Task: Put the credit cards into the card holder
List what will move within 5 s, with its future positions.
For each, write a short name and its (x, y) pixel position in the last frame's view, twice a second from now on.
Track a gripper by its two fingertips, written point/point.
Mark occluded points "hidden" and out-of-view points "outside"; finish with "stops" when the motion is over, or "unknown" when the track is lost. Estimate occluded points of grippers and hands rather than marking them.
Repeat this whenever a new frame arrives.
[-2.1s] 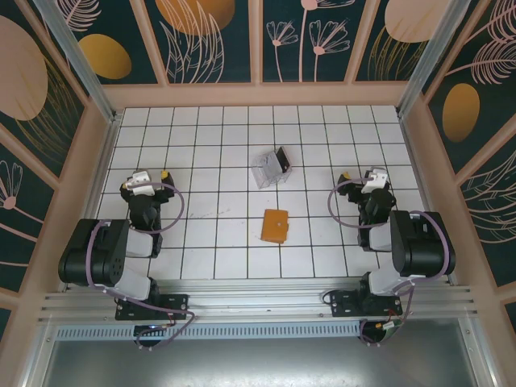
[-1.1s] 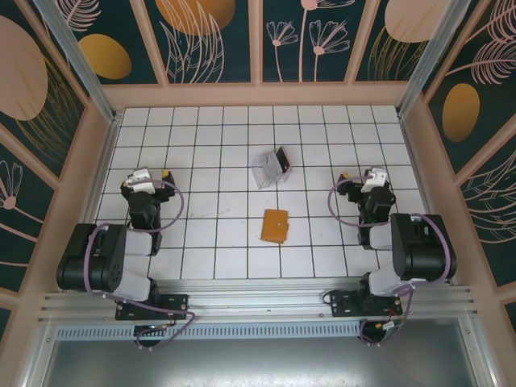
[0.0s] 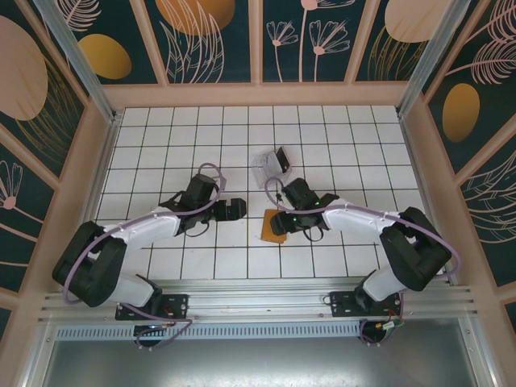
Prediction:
orange card holder wallet: (275, 226) (275, 226) (272, 225) (266, 223) (265, 220) (266, 220) (266, 220) (266, 220) (266, 221) (264, 221) (254, 221)
robot's left gripper: (220, 209)/(243, 207) (222, 209)/(245, 207) (226, 209)/(247, 206) (230, 204)/(250, 202) (238, 207)/(254, 205) (243, 210)/(257, 207) (247, 211)/(260, 209) (252, 211)/(258, 210) (251, 206)/(254, 206) (248, 206)/(251, 206) (244, 201)/(247, 201)
robot's right gripper: (275, 227)/(289, 223) (273, 226)/(286, 221) (278, 221)/(279, 221) (275, 210)/(276, 210) (269, 202)/(270, 202) (269, 203)/(269, 203) (268, 203)/(268, 203) (267, 203)/(268, 203) (288, 212)/(289, 212) (294, 197)/(302, 200) (260, 209)/(268, 210)

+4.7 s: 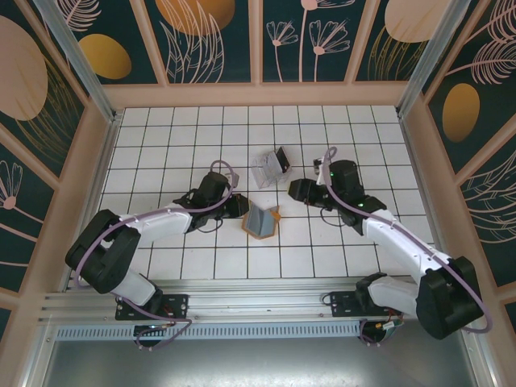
orange card holder wallet: (261, 220) (248, 222) (247, 222) (242, 223) (244, 223) (256, 219) (264, 216) (266, 217) (267, 218) (269, 219) (265, 217)
robot's left gripper: (245, 205)/(248, 204) (242, 202)/(246, 201) (221, 201)/(227, 200) (202, 209)/(208, 206) (204, 213)/(211, 210) (211, 211)/(218, 208) (227, 217)/(234, 214) (239, 217)/(247, 214) (246, 217)/(249, 215) (247, 215)/(251, 213) (249, 212)/(250, 211)
robot's right gripper: (288, 188)/(296, 191) (256, 209)/(264, 211) (238, 219)/(254, 217) (228, 228)/(248, 221) (239, 228)/(249, 224) (254, 222)/(255, 222) (279, 218)/(280, 218) (289, 220)/(289, 221) stops

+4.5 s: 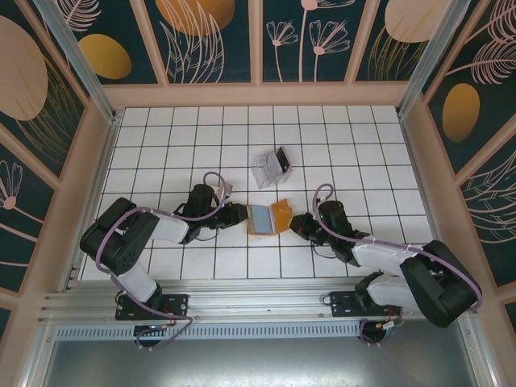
orange card holder wallet: (269, 219) (265, 217) (260, 215) (256, 214) (256, 214) stops
robot's left gripper: (247, 215)/(251, 213) (249, 212)/(250, 212) (240, 201)/(240, 201) (238, 203)/(239, 202) (238, 203)/(239, 203) (238, 207)/(238, 206) (234, 213)/(234, 213) (231, 215)/(232, 215) (227, 214)/(235, 213) (225, 206)/(235, 204) (234, 197)/(241, 196)
robot's right gripper: (290, 222)/(290, 222) (291, 222)/(291, 223) (280, 198)/(289, 202) (250, 210)/(260, 212) (246, 212)/(255, 214) (249, 210)/(256, 212) (252, 211)/(255, 211) (263, 213)/(270, 213) (268, 215)/(279, 215) (269, 207)/(280, 208) (269, 200)/(279, 202)

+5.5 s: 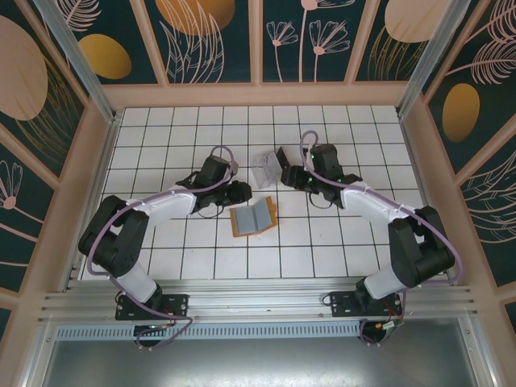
robot's left gripper: (243, 196)/(250, 194) (254, 176)/(261, 174) stops
robot's right gripper: (283, 177)/(293, 179) (287, 154)/(298, 156) (284, 154)/(295, 155) (284, 157)/(296, 157) (286, 156)/(295, 156) (288, 154)/(290, 154) (288, 153)/(288, 153) (285, 153)/(286, 153) (282, 153)/(289, 153) (270, 153)/(280, 152) (271, 160)/(281, 157)

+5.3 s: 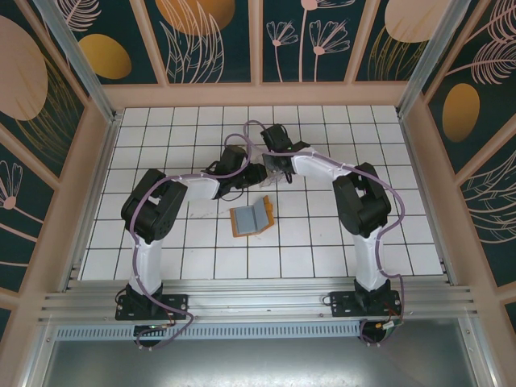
robot's right gripper: (274, 160)/(281, 158) (276, 159)/(280, 157) (276, 157)/(277, 157) (275, 158)/(277, 158) (279, 152)/(287, 151) (283, 154)/(294, 153) (285, 159)/(295, 157) (287, 157)/(293, 156) (287, 157)/(292, 156) (287, 156)/(294, 155) (286, 157)/(297, 155)

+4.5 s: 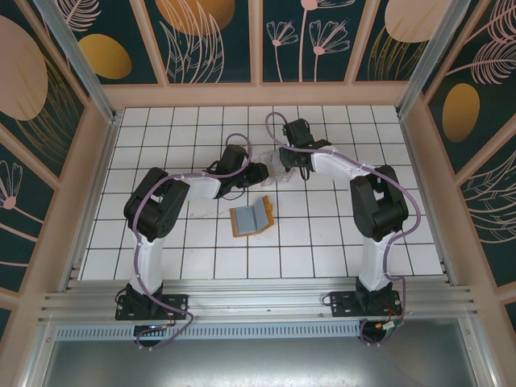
robot's right gripper: (287, 156)/(294, 155) (286, 157)/(297, 155) (288, 158)/(298, 156) (289, 155)/(298, 154) (290, 153)/(291, 153) (290, 153)/(291, 153) (288, 154)/(289, 153) (290, 151)/(291, 151) (288, 151)/(289, 151) (288, 151)/(289, 151) (283, 152)/(283, 152)

